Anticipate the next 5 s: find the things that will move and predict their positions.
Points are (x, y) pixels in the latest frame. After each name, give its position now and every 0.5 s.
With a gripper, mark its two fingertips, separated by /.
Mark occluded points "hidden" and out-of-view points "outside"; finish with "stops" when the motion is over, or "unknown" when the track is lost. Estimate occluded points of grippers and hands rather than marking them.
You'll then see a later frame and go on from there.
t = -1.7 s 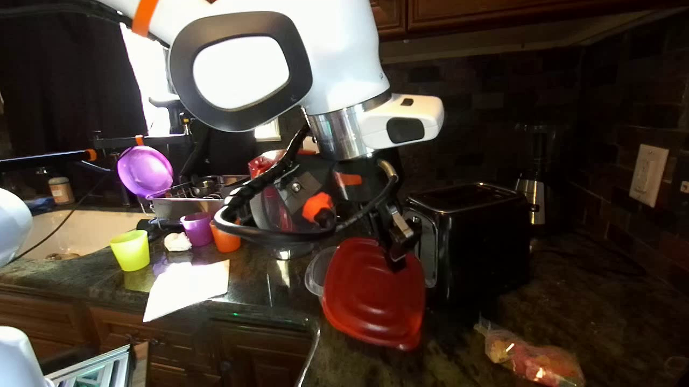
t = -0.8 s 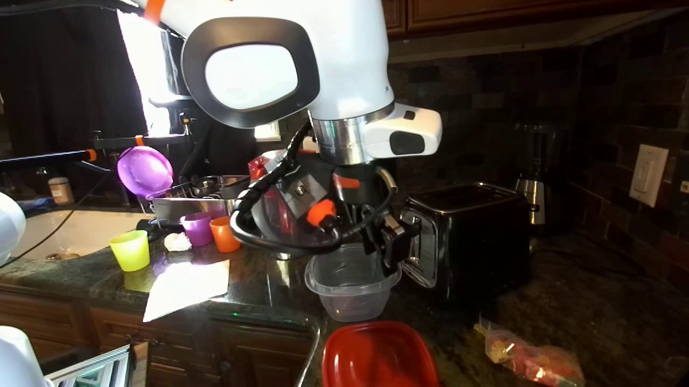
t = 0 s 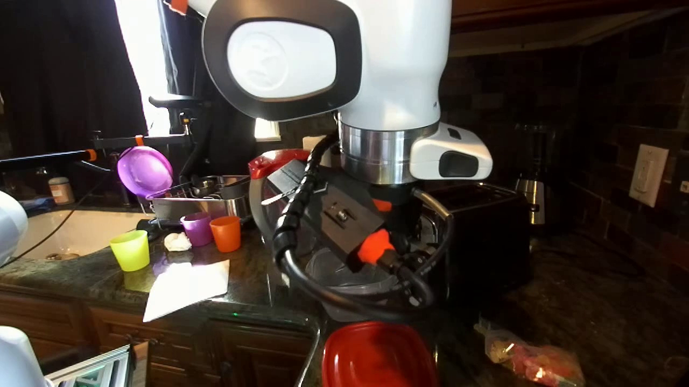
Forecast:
gripper: (408, 311)/(362, 268) (422, 351)/(363, 311) (459, 376)/(391, 345) outside/(387, 362) outside/(390, 374) outside/(418, 386) outside outside/(408, 378) outside/(407, 372) outside/(404, 368) outside/(402, 367)

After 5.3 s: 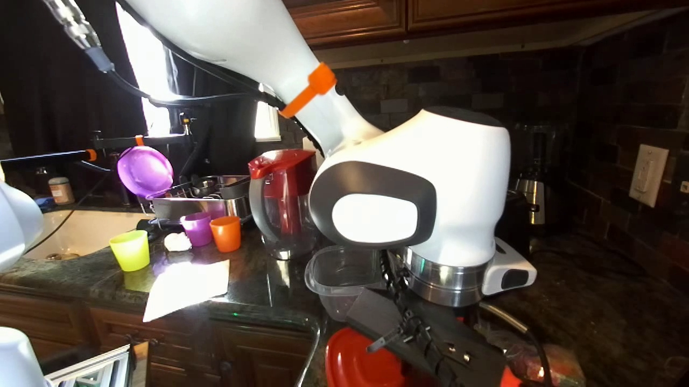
red plastic lid: (382, 368) (380, 365) (380, 365) (379, 363) (377, 363) (375, 364) (374, 365) (371, 364) (365, 357) (344, 311) (330, 274)
gripper: outside/(406, 372) outside/(403, 369) outside/(400, 368) outside/(396, 361) outside/(390, 367) outside/(411, 378) outside/(415, 382) outside/(421, 382) (436, 386)/(419, 375) (410, 328)/(394, 320) (392, 282)/(378, 276)

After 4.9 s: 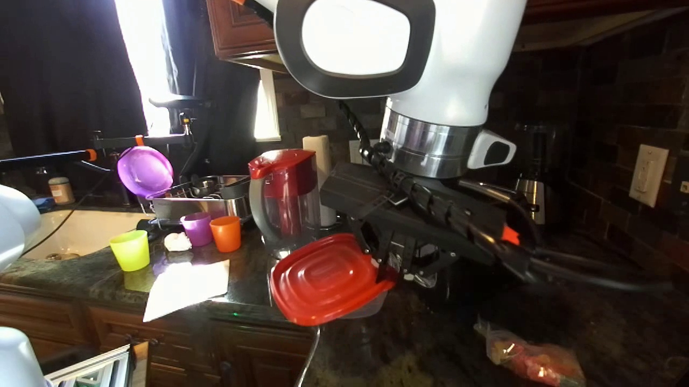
red plastic lid: (331, 278) (329, 262) (331, 253) (337, 255) (342, 257) (347, 261) (350, 263) stops
gripper: (396, 290)/(381, 283) (379, 269)/(367, 263) (379, 269)/(368, 263) (380, 276)/(370, 270) (383, 274)/(374, 267) (388, 279)/(379, 272) (392, 285)/(378, 273) (405, 286)/(369, 258) (400, 257)/(359, 231) (387, 218)/(341, 201) (374, 193)/(326, 184)

